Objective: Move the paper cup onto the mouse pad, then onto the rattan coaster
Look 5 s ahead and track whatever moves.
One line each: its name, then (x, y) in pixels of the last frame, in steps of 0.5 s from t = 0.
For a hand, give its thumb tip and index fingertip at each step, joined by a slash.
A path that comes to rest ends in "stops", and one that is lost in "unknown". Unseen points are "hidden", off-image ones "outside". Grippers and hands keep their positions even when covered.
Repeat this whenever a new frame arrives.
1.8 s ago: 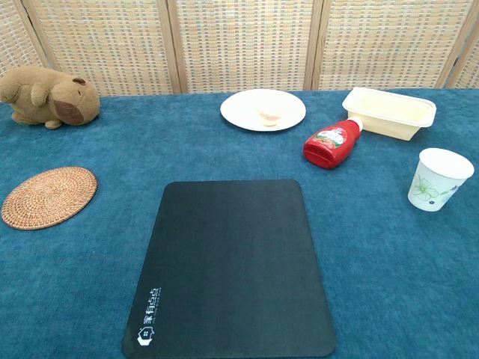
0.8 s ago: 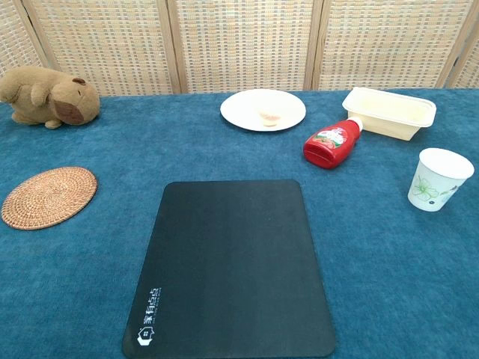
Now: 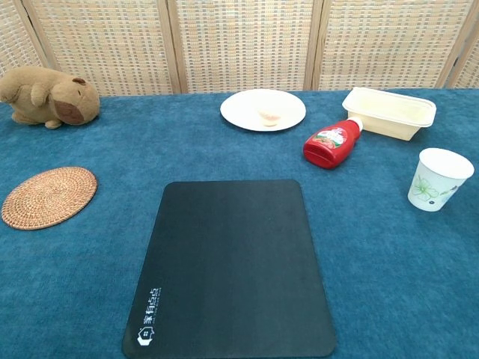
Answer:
white paper cup with floral print: (439, 179) (439, 179) (439, 179) (439, 179) (442, 181) (421, 170) (357, 157) (266, 182) (224, 198) (217, 199) (217, 199)
right robot hand: outside (478, 159)/(440, 100) (460, 179)/(418, 123) (460, 188)/(419, 137) (458, 193)/(428, 151) (435, 181)/(412, 144) (372, 168)/(347, 129) (281, 194)/(257, 153) (237, 212)/(214, 172) (252, 212)/(207, 144) (358, 179)/(313, 99)

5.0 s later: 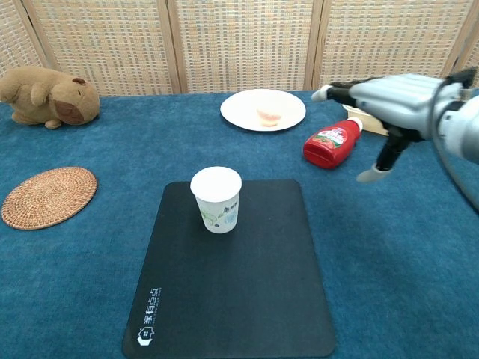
white paper cup with floral print: (217, 199) (217, 199) (217, 199) (217, 199) (217, 199) (217, 199) (217, 199) (217, 199) (213, 203) (194, 191) (114, 157)
left robot hand: outside outside outside (20, 138)/(56, 47) (84, 156)/(155, 73) (154, 187)/(223, 117) (169, 203)/(237, 140) (178, 212)/(231, 164) (185, 210)/(223, 174) (172, 191)/(201, 162) (92, 159)/(118, 129)

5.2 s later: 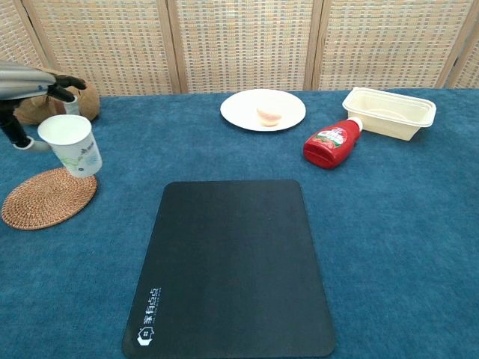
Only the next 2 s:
white paper cup with floral print: (72, 145) (26, 168) (31, 171) stops
left robot hand: (50, 147)/(74, 117) (4, 169)/(26, 141) (9, 183)/(52, 132) (5, 169)/(46, 104) outside

